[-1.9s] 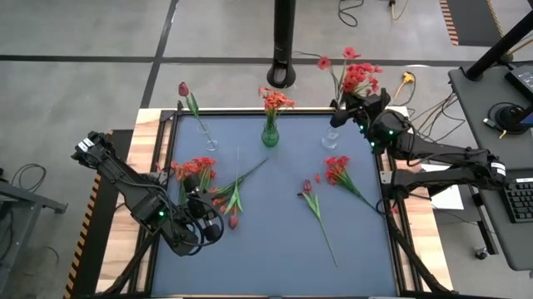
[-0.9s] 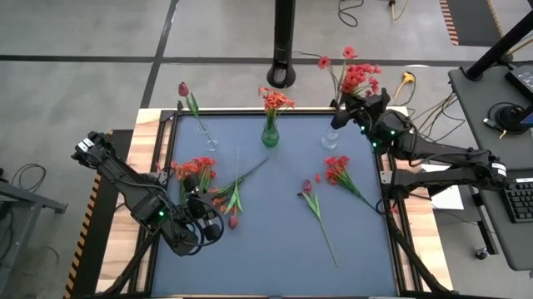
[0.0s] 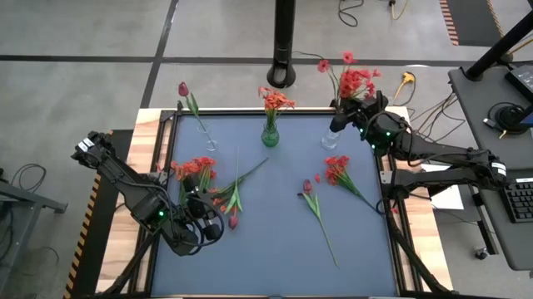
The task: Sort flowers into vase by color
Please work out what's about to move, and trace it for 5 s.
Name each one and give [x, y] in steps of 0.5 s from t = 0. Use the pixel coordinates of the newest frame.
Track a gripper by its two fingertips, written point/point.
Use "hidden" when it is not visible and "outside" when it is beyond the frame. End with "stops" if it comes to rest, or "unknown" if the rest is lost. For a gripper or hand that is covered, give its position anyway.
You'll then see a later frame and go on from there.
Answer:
red flower bunch: [347, 87] [345, 95] [346, 101] [344, 100] [339, 99] [334, 102] stops
robot's left gripper: [228, 194]/[229, 197] [228, 194]/[229, 197] [228, 194]/[229, 197] [228, 194]/[229, 196] [228, 203]/[229, 205] [226, 217]/[227, 219] [220, 243]/[221, 245] [226, 260]/[227, 263] [245, 227]/[247, 229] [243, 188]/[248, 192] [238, 187]/[242, 194]
robot's right gripper: [341, 95]/[345, 94] [338, 99]/[347, 96] [340, 106]/[353, 101] [342, 118]/[356, 112] [346, 134]/[358, 130] [348, 141]/[359, 138] [357, 151]/[369, 147] [342, 174]/[350, 168] [318, 183]/[323, 174] [314, 186]/[318, 177] [315, 203]/[322, 194]

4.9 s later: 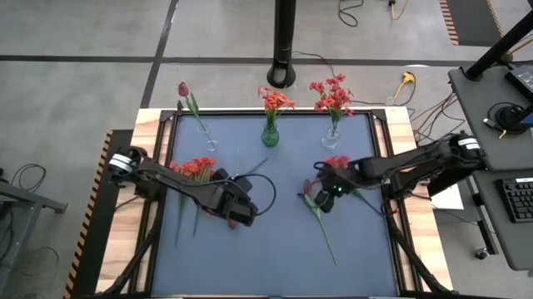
dark red tulip: [316, 213] [316, 213] [317, 212] [305, 200] [271, 172] [238, 143] [213, 120] [201, 105] stops
robot's left gripper: [239, 184]/[245, 191] [241, 212]/[242, 220] [225, 196]/[228, 204] [214, 180]/[217, 187] [209, 183]/[211, 191] [202, 200]/[203, 206] [197, 204]/[199, 211] [192, 208]/[194, 214] stops
robot's right gripper: [316, 200]/[322, 191] [312, 210]/[319, 201] [309, 208]/[313, 203] [308, 207]/[308, 206] [258, 183]/[258, 183] [232, 139]/[232, 139] [208, 114]/[208, 114] [200, 99]/[201, 98] [202, 95]/[203, 94] [202, 97]/[203, 97] [202, 101]/[203, 97]

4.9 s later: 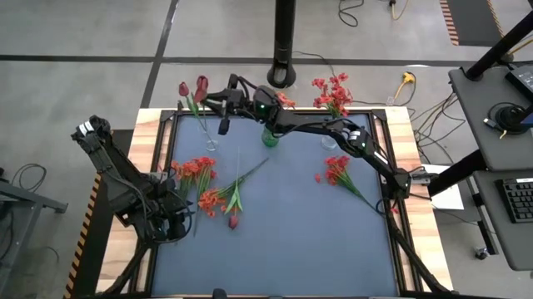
dark red tulip: [202, 102] [206, 106] [209, 110] [212, 114] stops
robot's left gripper: [193, 205]/[194, 212] [193, 205]/[195, 212] [194, 204]/[195, 210] [194, 204]/[195, 210] [194, 204]/[195, 210] [195, 201]/[197, 208] [195, 200]/[198, 206] [195, 197]/[198, 203] [201, 213]/[205, 218] [196, 216]/[201, 221] [189, 209]/[195, 212]
robot's right gripper: [202, 100]/[203, 97] [201, 107]/[204, 98] [204, 113]/[207, 101] [210, 119]/[213, 107] [216, 124]/[219, 112] [229, 125]/[233, 114] [252, 147]/[255, 136] [269, 178]/[270, 165] [289, 199]/[288, 184] [298, 200]/[299, 185] [307, 199]/[309, 185]

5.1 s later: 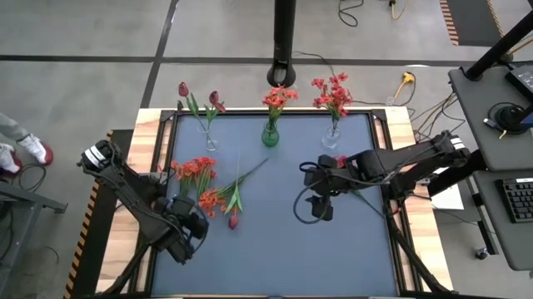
red flower bunch with leaves: [202, 184] [202, 184] [202, 184] [206, 183] [213, 179] [239, 188] [268, 207] [265, 196] [269, 185] [277, 184] [276, 185]
robot's left gripper: [188, 208]/[194, 212] [191, 212]/[200, 217] [196, 214]/[201, 217] [194, 211]/[194, 212] [189, 203]/[190, 203] [215, 200]/[215, 200] [245, 223]/[245, 223] [250, 206]/[250, 206] [261, 196]/[261, 196] stops
robot's right gripper: [307, 200]/[309, 185] [304, 200]/[305, 186] [304, 200]/[305, 186] [302, 201]/[304, 186] [301, 201]/[302, 187] [292, 205]/[292, 190] [283, 201]/[283, 186] [286, 198]/[286, 182] [271, 202]/[271, 186] [258, 202]/[258, 188] [258, 194]/[258, 193]

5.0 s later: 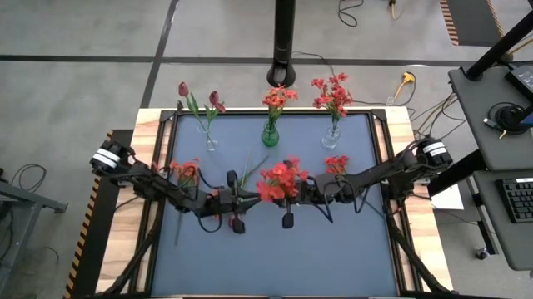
red flower bunch with leaves: [276, 185] [294, 159] [326, 121] [342, 109] stops
robot's left gripper: [264, 195]/[264, 197] [254, 189]/[255, 196] [235, 175]/[236, 182] [226, 167]/[228, 175] [224, 164]/[226, 171] [221, 162]/[223, 169] stops
robot's right gripper: [258, 194]/[258, 193] [279, 167]/[280, 166] [310, 132]/[310, 131] [327, 117]/[328, 116] [335, 112]/[336, 112] stops

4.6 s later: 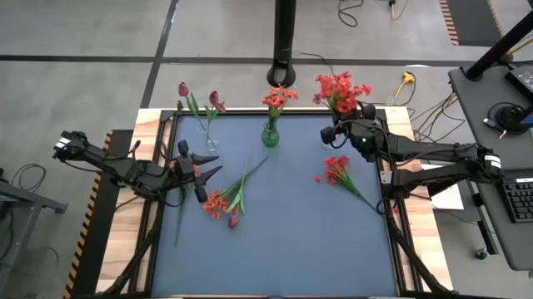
red flower bunch with leaves: [344, 104] [343, 106] [343, 108] [342, 110] [342, 111] [342, 111] [342, 111] [339, 112] [338, 115] [337, 118] [336, 121]
robot's left gripper: [219, 158]/[222, 166] [219, 158]/[222, 166] [219, 158]/[222, 166] [219, 158]/[222, 166] [219, 158]/[222, 166] [219, 158]/[222, 166] [219, 158]/[222, 166] [219, 158]/[222, 166] [219, 158]/[222, 166] [219, 159]/[222, 166] [226, 168]/[229, 175]
robot's right gripper: [334, 108]/[334, 108] [333, 109]/[334, 108] [332, 110]/[334, 109] [332, 111]/[333, 110] [332, 112]/[333, 111] [333, 112]/[334, 112] [332, 112]/[334, 111] [330, 114]/[336, 110] [329, 119]/[339, 113] [331, 125]/[342, 120] [327, 136]/[337, 131]

